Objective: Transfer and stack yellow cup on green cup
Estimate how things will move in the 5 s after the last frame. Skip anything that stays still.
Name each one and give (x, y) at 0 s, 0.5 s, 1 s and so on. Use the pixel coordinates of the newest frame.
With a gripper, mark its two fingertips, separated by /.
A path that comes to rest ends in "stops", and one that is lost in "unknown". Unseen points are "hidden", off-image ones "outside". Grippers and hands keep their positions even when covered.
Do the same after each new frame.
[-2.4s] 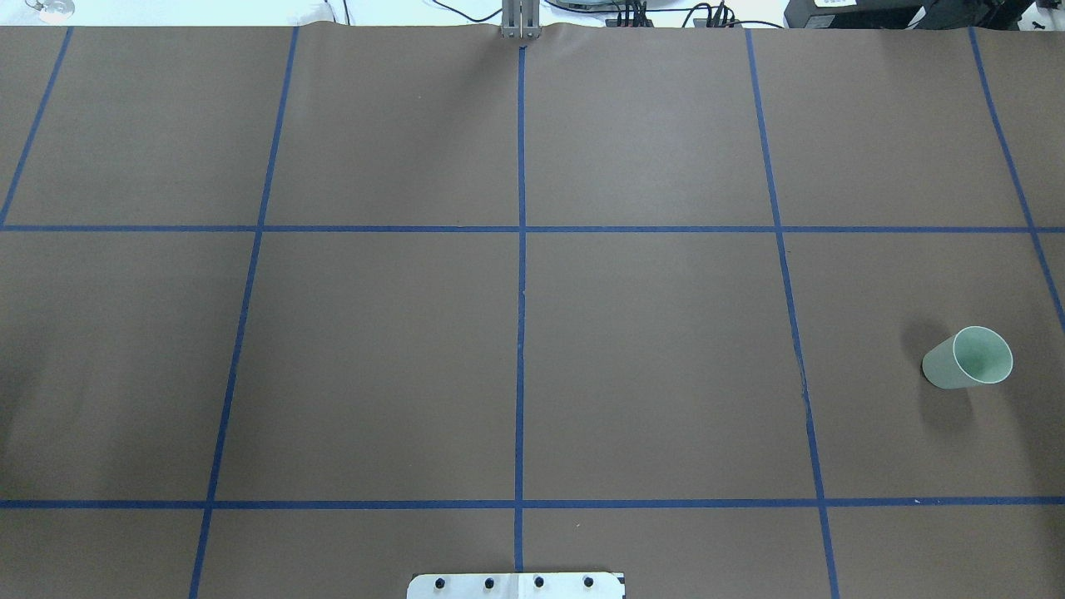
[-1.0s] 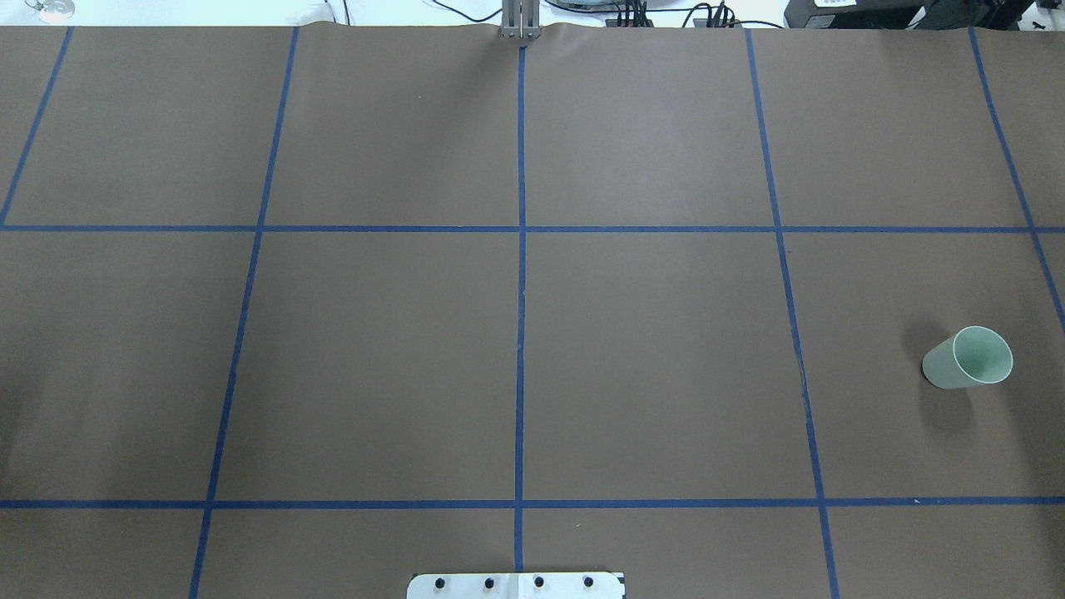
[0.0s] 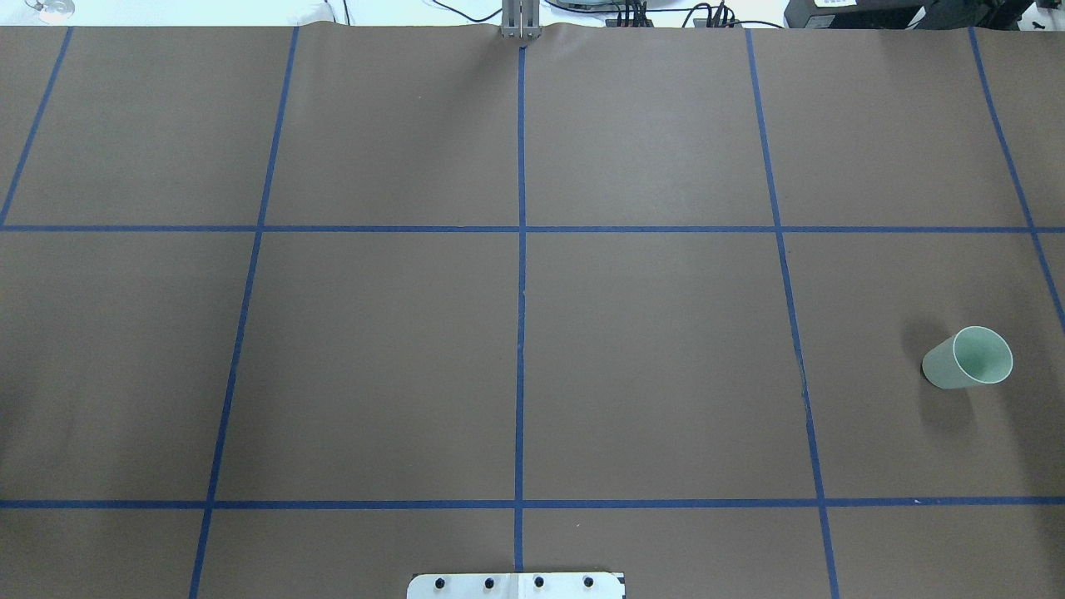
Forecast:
yellow cup: hidden hidden hidden hidden hidden hidden hidden (3, 78) (92, 144) (177, 171) (262, 201)
robot's left gripper: outside outside outside outside outside outside outside outside/(44, 99) (126, 140)/(149, 173) (205, 163)/(213, 208) (307, 206)/(310, 253)

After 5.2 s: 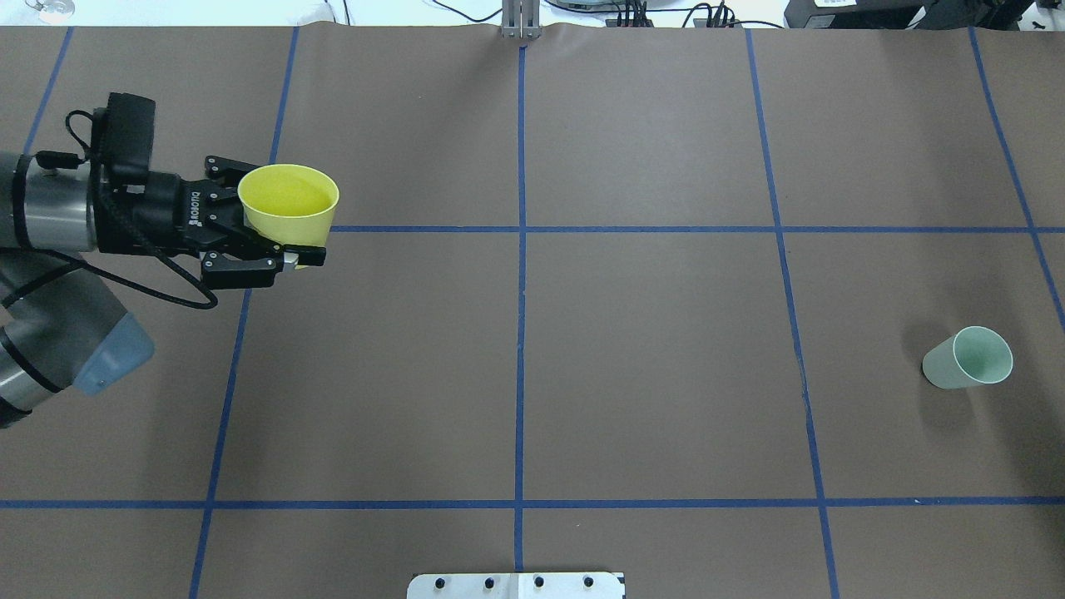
yellow cup: (290, 211) (386, 250) (425, 262) (434, 270) (440, 280) (443, 291) (442, 293) (441, 293) (446, 302) (458, 305) (504, 279)
robot's left gripper: (333, 210)/(338, 257) (412, 243)/(413, 294) (445, 252)/(446, 302) (451, 254)/(451, 306) (462, 269)/(463, 321) (462, 277)/(462, 329) (463, 277)/(463, 329) (462, 278)/(463, 330) (466, 289)/(466, 341) (467, 287)/(466, 361) (465, 275)/(470, 346)
robot's right gripper: outside (924, 198)/(973, 202) (676, 235)/(732, 234) (550, 279)/(618, 283) (475, 297)/(551, 306) (452, 285)/(528, 301) (449, 288)/(522, 303) (447, 302)/(514, 311) (473, 308)/(479, 308) (484, 301)/(488, 301) (530, 283)/(533, 283)

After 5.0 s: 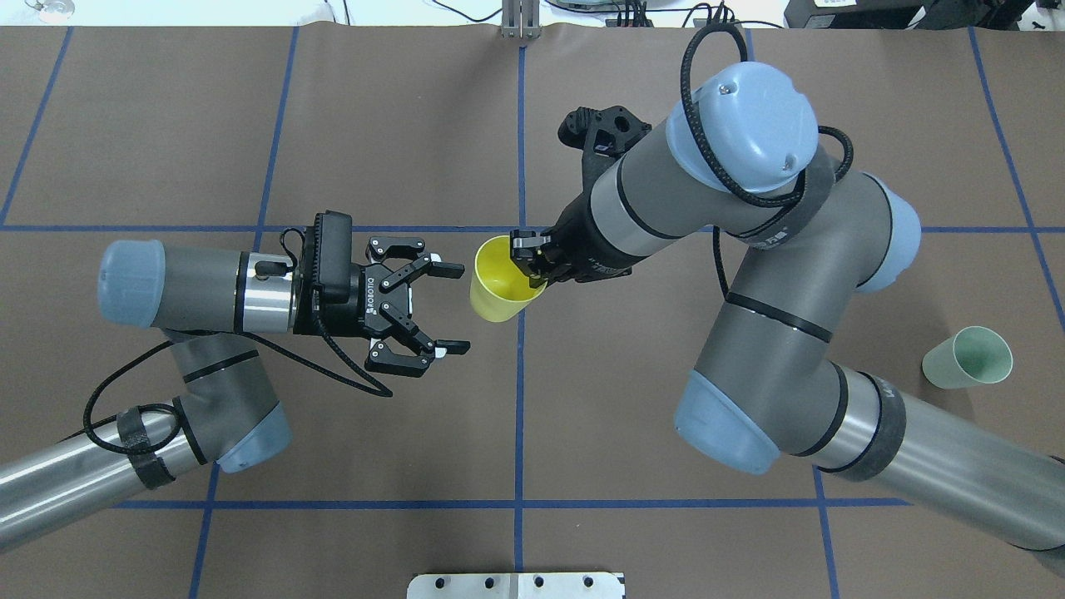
yellow cup: (506, 278) (634, 190) (791, 121) (933, 135) (1031, 166) (1055, 205) (1053, 235) (1041, 247) (1019, 263) (987, 293) (1010, 329)
robot's left gripper: (465, 275)/(470, 346) (456, 254)/(468, 322) (408, 201)/(432, 260) (292, 135)/(327, 185) (122, 125)/(168, 167) outside outside outside outside outside outside
robot's right gripper: (533, 280)/(536, 281) (643, 184)/(646, 185) (817, 121)/(820, 122) (972, 131)/(975, 131) outside outside outside outside (1025, 279)/(1027, 279) (1010, 303)/(1012, 303) (1040, 330)/(1043, 330)

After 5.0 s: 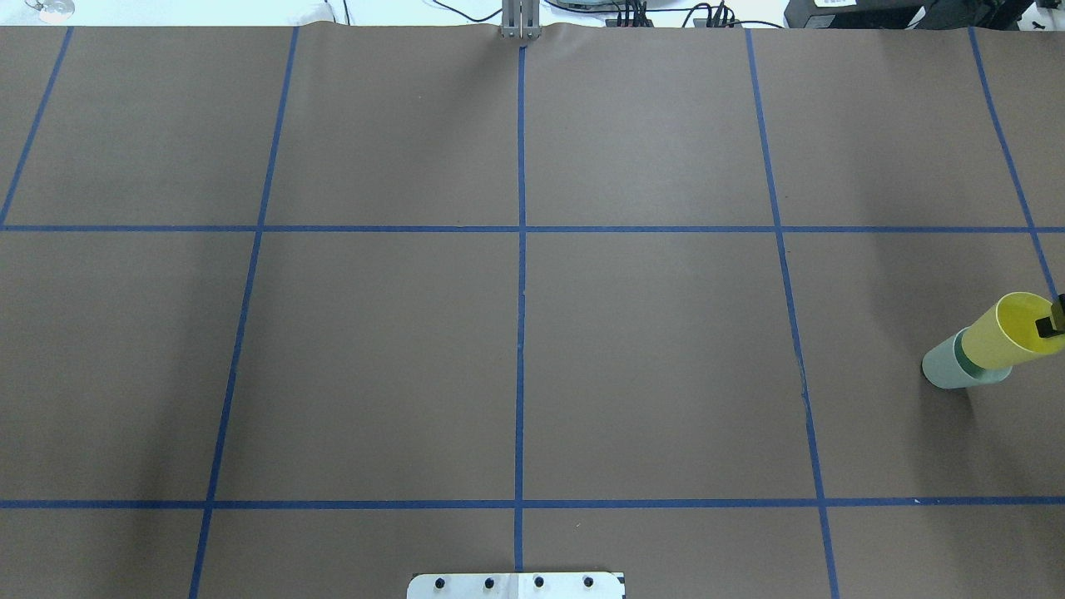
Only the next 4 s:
yellow cup: (1012, 331) (1016, 334) (1013, 337) (980, 353) stops
robot's right gripper: (1041, 331)/(1044, 331) (1046, 336)/(1048, 336) (1046, 334)/(1048, 334) (1030, 332)/outside (1027, 325)/outside outside outside outside outside

